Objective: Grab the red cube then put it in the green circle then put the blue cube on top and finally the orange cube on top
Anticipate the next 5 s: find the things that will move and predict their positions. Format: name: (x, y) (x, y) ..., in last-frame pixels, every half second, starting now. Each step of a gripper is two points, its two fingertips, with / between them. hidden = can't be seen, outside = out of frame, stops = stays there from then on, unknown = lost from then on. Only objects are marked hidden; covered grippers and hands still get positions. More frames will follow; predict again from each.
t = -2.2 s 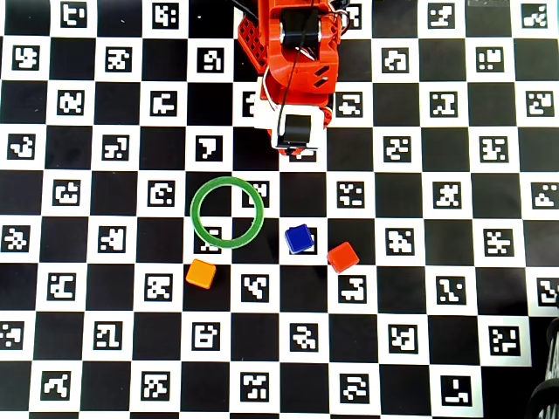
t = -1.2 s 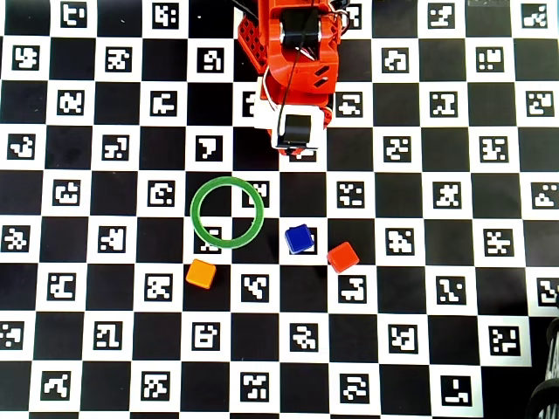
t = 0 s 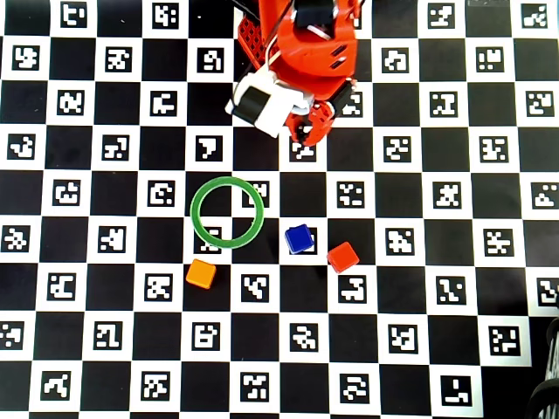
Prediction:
red robot gripper: (300, 142)/(306, 145) (343, 187)/(355, 227) (344, 230)/(350, 290) (344, 241)/(353, 306) (342, 243)/(359, 311) (339, 244)/(370, 310) (338, 244)/(365, 293) (341, 242)/(355, 270) (304, 219)/(310, 244) (274, 210)/(277, 236) (248, 206)/(249, 232)

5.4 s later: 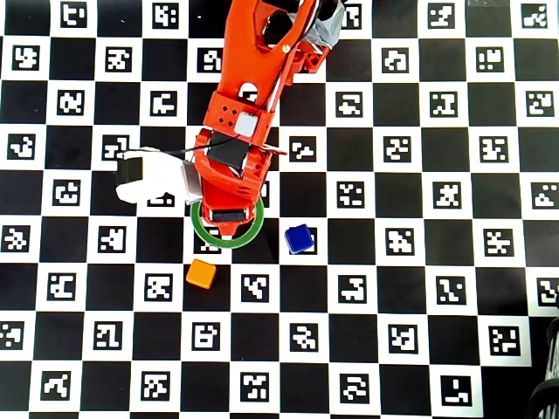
red robot gripper: (227, 203)/(227, 230) (227, 201)/(226, 239) (227, 200)/(226, 248) (246, 205)/(244, 259) (294, 220)/(290, 275) (302, 225)/(302, 282) (297, 227)/(303, 288) (296, 227)/(305, 282) (295, 227)/(306, 268) (291, 222)/(297, 247) (261, 208)/(263, 234)

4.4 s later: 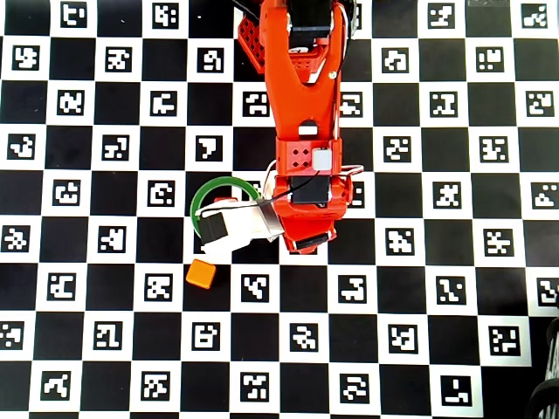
red robot gripper: (296, 224)/(304, 250) (269, 210)/(272, 237) (231, 200)/(231, 225) (228, 200)/(227, 226) (226, 209)/(224, 244) (225, 221)/(220, 266) (224, 233)/(217, 289) (213, 252)/(206, 307) (205, 261)/(197, 315) (203, 261)/(190, 318) (203, 261)/(187, 314)

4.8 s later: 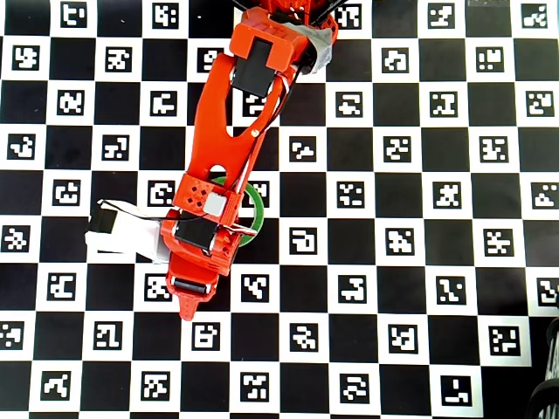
red robot gripper: (203, 261)/(186, 319) (203, 261)/(188, 306) (210, 241)/(198, 278) (219, 216)/(209, 247) (225, 199)/(219, 227) (227, 196)/(225, 223) (224, 195)/(220, 223) (224, 195)/(219, 227) (224, 195)/(218, 231) (234, 187)/(229, 231) (252, 175)/(247, 230)

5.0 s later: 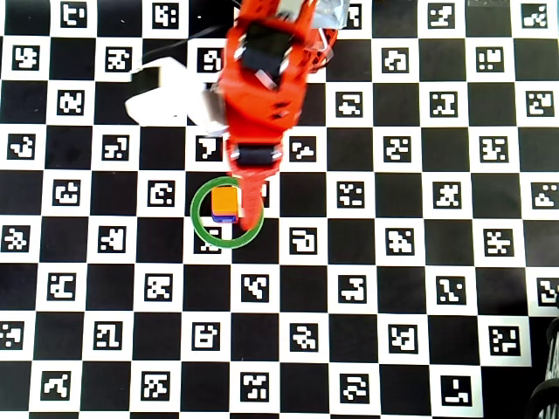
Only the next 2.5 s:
red robot gripper: (252, 175)/(247, 230) (284, 167)/(289, 175) (294, 168)/(300, 171) (293, 158)/(300, 159) (292, 154)/(297, 155) (290, 151)/(295, 152)

